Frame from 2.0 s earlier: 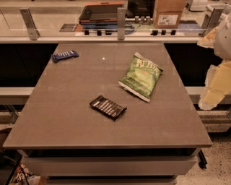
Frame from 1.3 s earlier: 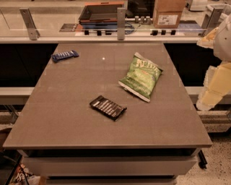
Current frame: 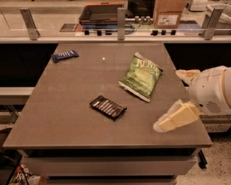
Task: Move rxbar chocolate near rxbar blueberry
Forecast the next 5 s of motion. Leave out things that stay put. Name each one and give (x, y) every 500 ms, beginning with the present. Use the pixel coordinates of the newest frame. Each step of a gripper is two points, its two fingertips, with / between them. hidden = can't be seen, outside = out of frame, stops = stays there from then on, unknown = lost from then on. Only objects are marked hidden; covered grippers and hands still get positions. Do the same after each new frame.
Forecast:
robot gripper: (156, 128)/(177, 73) (144, 135)/(167, 83) (136, 137)/(159, 86) (127, 138)/(151, 88) (116, 139)/(143, 92) (107, 139)/(136, 94) (100, 135)/(130, 92) (99, 133)/(129, 92) (98, 131)/(128, 91) (98, 129)/(128, 91) (99, 124)/(123, 93)

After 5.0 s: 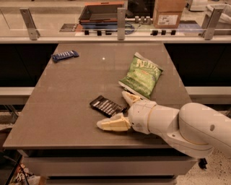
black chocolate rxbar: (108, 108) (108, 107) (108, 106) (108, 106) (109, 98) (111, 85) (112, 70) (102, 62) (92, 58) (81, 56) (75, 56)
robot gripper: (99, 124)/(123, 93) (100, 117)/(115, 98) (104, 111)/(113, 99) (103, 111)/(112, 99) (104, 102)/(113, 90) (105, 89)/(114, 77) (106, 73)/(115, 62) (100, 63)/(105, 53) (90, 59)/(94, 49) (79, 58)/(83, 48) (74, 58)/(77, 48)

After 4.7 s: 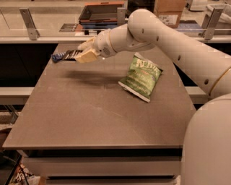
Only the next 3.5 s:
black chocolate rxbar: (77, 56) (74, 56) (71, 57) (71, 59) (71, 61) (71, 63) (70, 64) (70, 65)
robot gripper: (75, 57)/(79, 48) (73, 58)/(77, 49) (70, 59)/(75, 50) (70, 61)/(75, 52) (70, 62)/(75, 54) (69, 64)/(74, 55) (68, 65)/(74, 56) (66, 71)/(77, 51)

